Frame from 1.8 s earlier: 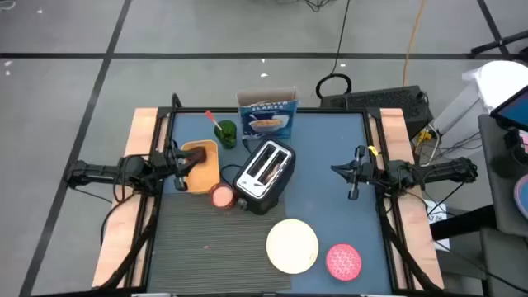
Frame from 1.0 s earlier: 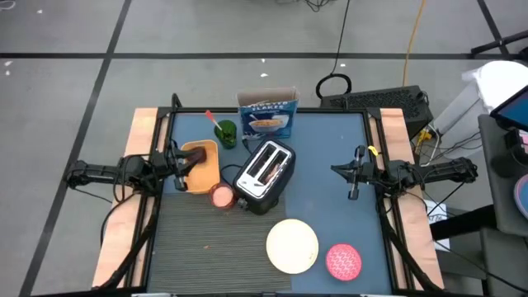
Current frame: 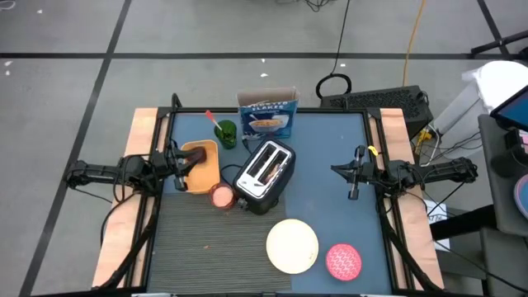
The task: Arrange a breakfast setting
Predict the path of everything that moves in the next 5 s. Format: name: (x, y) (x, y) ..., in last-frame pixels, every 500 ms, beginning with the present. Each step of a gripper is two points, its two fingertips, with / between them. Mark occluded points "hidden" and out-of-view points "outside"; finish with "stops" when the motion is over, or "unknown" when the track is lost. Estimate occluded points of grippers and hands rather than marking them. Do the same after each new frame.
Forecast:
robot's left gripper: (200, 152)/(201, 159) (198, 151)/(200, 158) (196, 146)/(200, 158) (190, 136)/(197, 157) (189, 133)/(197, 154) (220, 110)/(231, 130) (229, 102)/(238, 119) (239, 104)/(247, 121) (245, 107)/(252, 125) (246, 110)/(251, 122) (248, 111)/(250, 118)

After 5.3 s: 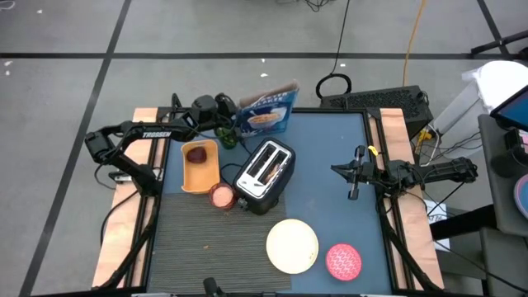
blue cereal box: (267, 111) (269, 106) (271, 101) (286, 96) (300, 119) (306, 136) (306, 140) (305, 139) (305, 140) (306, 145) (304, 150)
robot's left gripper: (248, 110)/(251, 115) (250, 109)/(250, 110) (253, 102)/(254, 103) (265, 96)/(265, 97) (276, 112)/(276, 113) (281, 129)/(281, 130) (281, 132)/(281, 133) (281, 133)/(281, 134) (281, 134)/(281, 135) (283, 145)/(283, 146) (281, 151)/(281, 152)
robot's right gripper: (331, 169)/(331, 169) (331, 169)/(331, 169) (334, 165)/(334, 164) (341, 164)/(342, 152) (350, 155)/(351, 140) (337, 160)/(340, 143) (325, 163)/(328, 145) (324, 159)/(329, 141) (323, 153)/(331, 137) (321, 158)/(327, 141) (321, 160)/(327, 143)

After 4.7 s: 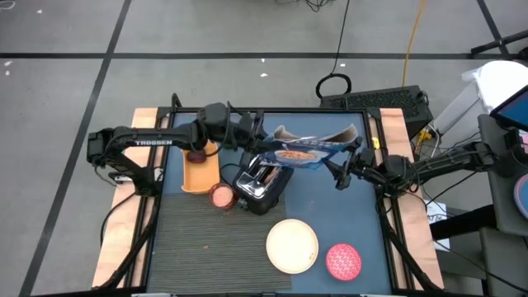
blue cereal box: (306, 148) (303, 152) (301, 153) (301, 158) (298, 163) stops
robot's right gripper: (320, 160)/(326, 143) (323, 160)/(328, 142) (322, 162)/(328, 144) (321, 171)/(323, 151) (316, 182)/(315, 162) (316, 185)/(314, 165) (316, 185)/(314, 165) (318, 187)/(314, 162) (317, 184)/(314, 158) (307, 178)/(306, 161) (307, 176)/(306, 163)

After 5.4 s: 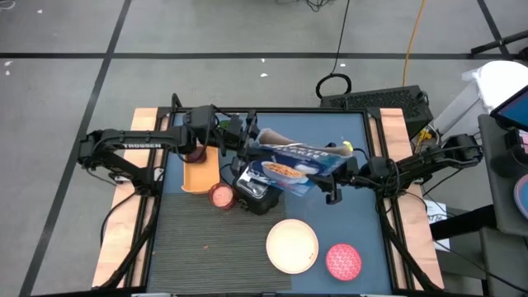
blue cereal box: (295, 163) (295, 162) (295, 163) (295, 163) (295, 163) (296, 163) (303, 158) (325, 144) (337, 138) stops
robot's left gripper: (278, 142)/(275, 153) (269, 135)/(266, 148) (261, 132)/(258, 145) (227, 133)/(224, 146) (218, 151)/(215, 163) (227, 162)/(224, 172) (232, 164)/(229, 174) (242, 161)/(238, 173) (259, 157)/(255, 174) (278, 149)/(277, 172) (302, 150)/(301, 174)
robot's right gripper: (307, 176)/(306, 163) (310, 174)/(309, 161) (310, 172)/(309, 163) (313, 170)/(312, 162) (321, 166)/(319, 158) (321, 165)/(320, 158) (328, 161)/(327, 155) (354, 150)/(353, 144) (365, 148)/(364, 142) stops

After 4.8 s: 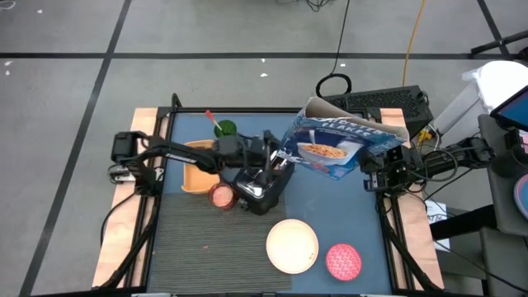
robot's left gripper: (295, 149)/(294, 172) (308, 147)/(307, 173) (309, 145)/(307, 172) (306, 141)/(305, 169) (305, 142)/(304, 166) (305, 142)/(304, 165) (305, 142)/(304, 165) (305, 142)/(304, 165) (303, 141)/(302, 165) stops
robot's right gripper: (365, 148)/(364, 142) (367, 152)/(366, 145) (364, 153)/(363, 146) (357, 155)/(356, 148) (354, 156)/(353, 149) (354, 156)/(353, 149) (354, 156)/(353, 149) (350, 163)/(347, 147) (349, 168)/(346, 147) (345, 172)/(342, 152) (345, 172)/(342, 152)

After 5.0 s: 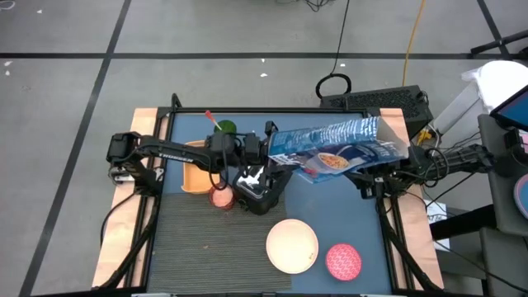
blue cereal box: (338, 148) (337, 148) (328, 139) (323, 172) (318, 206) (307, 223) (290, 238) (298, 242) (305, 247) (310, 250) (312, 249)
robot's left gripper: (301, 144)/(299, 165) (299, 142)/(298, 164) (289, 135)/(288, 158) (286, 163)/(281, 187) (285, 191)/(278, 214) (276, 210)/(271, 233) (266, 226)/(260, 247) (272, 232)/(267, 252) (278, 238)/(273, 258) (280, 235)/(276, 255) (281, 235)/(277, 256)
robot's right gripper: (345, 172)/(342, 152) (342, 174)/(339, 155) (338, 177)/(335, 157) (332, 172)/(332, 154) stops

